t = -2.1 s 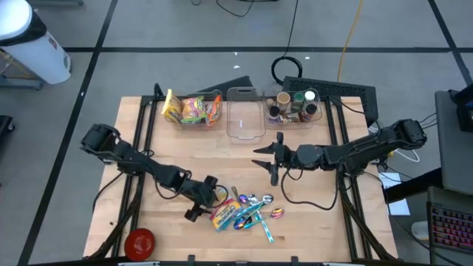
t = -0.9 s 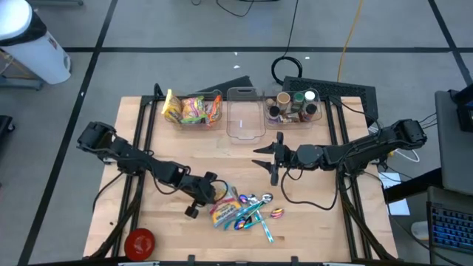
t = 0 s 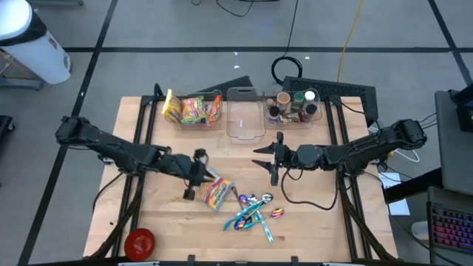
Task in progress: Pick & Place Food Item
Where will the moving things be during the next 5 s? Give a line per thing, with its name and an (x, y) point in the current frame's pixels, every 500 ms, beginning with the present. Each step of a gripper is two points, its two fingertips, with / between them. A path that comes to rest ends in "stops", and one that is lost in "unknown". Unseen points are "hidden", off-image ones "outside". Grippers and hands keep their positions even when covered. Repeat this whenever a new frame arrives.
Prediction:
colorful candy bag: (214, 189) (217, 194) (217, 193) (217, 191) (220, 185) (215, 169) (206, 142) (197, 116) (193, 106) stops
robot's left gripper: (215, 177)/(214, 180) (221, 185)/(217, 197) (218, 187)/(215, 196) (216, 189)/(216, 191) (219, 185)/(219, 185) (216, 170)/(216, 170) (208, 141)/(208, 141) (199, 112)/(199, 112) (192, 97)/(192, 97) (195, 103)/(195, 103) (196, 106)/(196, 106)

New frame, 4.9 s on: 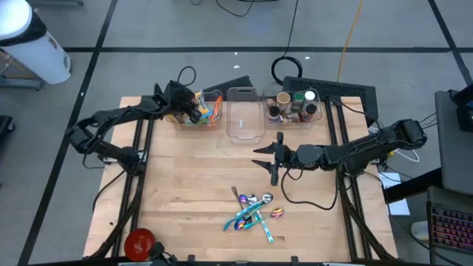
teal plastic spoon: (239, 217) (239, 217) (239, 217) (239, 217) (239, 217) (239, 217) (239, 217) (238, 217) (236, 214) (233, 190) (247, 130)
robot's left gripper: (196, 106)/(196, 106) (194, 102)/(196, 104) (195, 104)/(198, 110) (177, 125)/(176, 133) (173, 136)/(172, 144) stops
robot's right gripper: (252, 159)/(253, 151) (252, 159)/(253, 151) (252, 159)/(254, 151) (252, 160)/(253, 151) (253, 188)/(252, 177) (238, 218)/(235, 207) (231, 223)/(228, 214) (229, 223)/(227, 218) (225, 220)/(225, 220) (223, 194)/(223, 193) (240, 119)/(240, 119)

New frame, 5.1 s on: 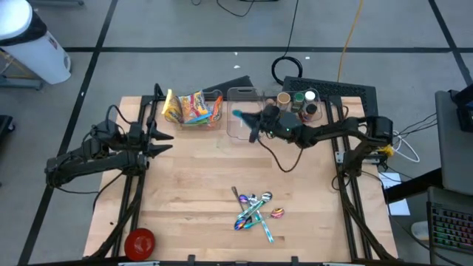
robot's left gripper: (175, 138)/(173, 146) (183, 133)/(182, 141) (186, 133)/(186, 141) (186, 133)/(186, 141) (186, 133)/(186, 141) (186, 133)/(186, 141) (186, 133)/(186, 141) (187, 145)/(185, 153) (184, 149)/(184, 157) (185, 153)/(185, 160) (185, 157)/(184, 165)
robot's right gripper: (241, 114)/(241, 114) (247, 106)/(247, 106) (244, 113)/(247, 110) (248, 146)/(251, 137) (266, 206)/(263, 197) (266, 217)/(264, 209) (267, 221)/(265, 213) (267, 220)/(267, 218) stops

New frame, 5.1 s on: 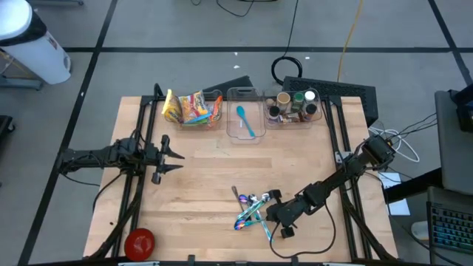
pink iridescent spoon with teal handle: (265, 219) (265, 219) (264, 219) (250, 201) (243, 154) (246, 121) (249, 113) (247, 116) (245, 119) (244, 123) (242, 127)
robot's right gripper: (267, 220)/(266, 220) (266, 220)/(266, 220) (265, 220)/(265, 220) (250, 203)/(250, 203) (239, 159)/(239, 159) (248, 111)/(249, 111) (248, 112)/(248, 112) (247, 117)/(248, 117) (249, 125)/(250, 124) (248, 122)/(250, 121) (245, 122)/(249, 117)

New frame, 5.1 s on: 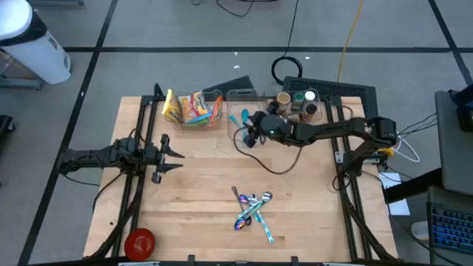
silver spoon with blue patterned handle: (261, 217) (261, 217) (261, 217) (261, 217) (261, 217) (261, 217) (261, 218) (266, 219) (261, 209) (256, 199) (245, 190)
silver spoon with green patterned handle: (254, 205) (254, 205) (254, 205) (254, 205) (254, 205) (254, 205) (254, 205) (257, 206) (258, 212) (259, 218) (260, 219)
rainbow spoon with green handle: (249, 215) (249, 215) (249, 215) (249, 215) (249, 215) (249, 215) (249, 215) (251, 216) (253, 219) (255, 223) (256, 225)
robot's right gripper: (244, 123)/(248, 118) (236, 162)/(237, 154) (243, 201)/(242, 194) (248, 204)/(247, 197) (253, 196)/(252, 190) (251, 200)/(250, 193) (251, 198)/(251, 195) (251, 196)/(251, 196) (247, 190)/(247, 190) (243, 182)/(243, 182) (236, 173)/(236, 173)

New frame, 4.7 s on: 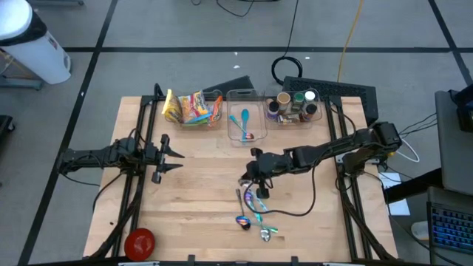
silver spoon with blue patterned handle: (253, 195) (239, 186) (234, 167) (237, 131) (241, 120) (242, 123) (240, 128) (240, 130) (240, 128) (238, 126) (237, 124)
robot's right gripper: (242, 178)/(242, 178) (232, 168)/(232, 168) (232, 148)/(232, 148) (241, 110)/(241, 110) (248, 92)/(248, 92) (246, 103)/(246, 103) (242, 111)/(242, 111) (242, 111)/(242, 111) (242, 111)/(244, 107) (241, 113)/(244, 105) (237, 162)/(237, 151)

